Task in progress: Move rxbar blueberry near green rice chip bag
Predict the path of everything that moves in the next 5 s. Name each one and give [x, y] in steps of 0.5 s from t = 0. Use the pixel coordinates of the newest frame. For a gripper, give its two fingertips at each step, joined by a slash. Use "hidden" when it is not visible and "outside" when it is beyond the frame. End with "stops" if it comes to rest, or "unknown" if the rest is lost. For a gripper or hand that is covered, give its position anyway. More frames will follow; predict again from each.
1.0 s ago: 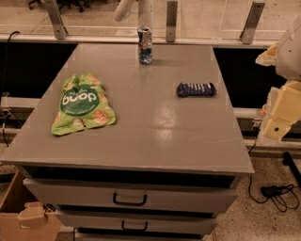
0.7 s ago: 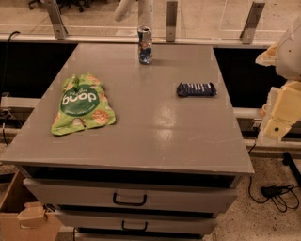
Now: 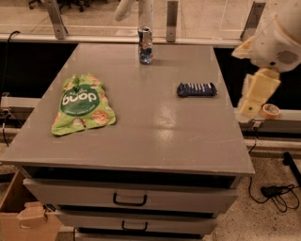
dark blue rxbar blueberry bar: [197, 90] [197, 90] [197, 90] [197, 90] [197, 90] [198, 87] [198, 87] [202, 74] [206, 62] [193, 60] [178, 55]
robot gripper with cream fingers: [242, 120]/[233, 54] [219, 111]/[215, 59] [205, 104]/[206, 63] [198, 99]/[203, 68] [195, 97]/[199, 76] [196, 92]/[198, 78] [195, 91]/[197, 80] [199, 79]/[200, 66] [202, 67]/[203, 52] [190, 65]/[191, 50] [174, 60]/[177, 46]

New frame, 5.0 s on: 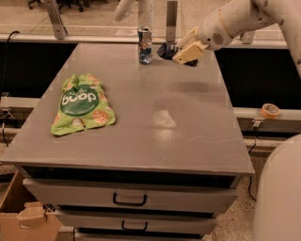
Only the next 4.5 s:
dark blue rxbar blueberry bar: [178, 55] [170, 56] [163, 56] [149, 65] [134, 74] [126, 82] [119, 92] [119, 95] stops
robot gripper with cream fingers: [174, 60]/[177, 46] [168, 61]/[171, 47] [162, 61]/[166, 48] [147, 69]/[150, 56] [132, 79]/[134, 65] [124, 87]/[125, 74] [116, 96]/[118, 82] [120, 100]/[122, 74] [128, 95]/[135, 55] [167, 70]/[183, 25]

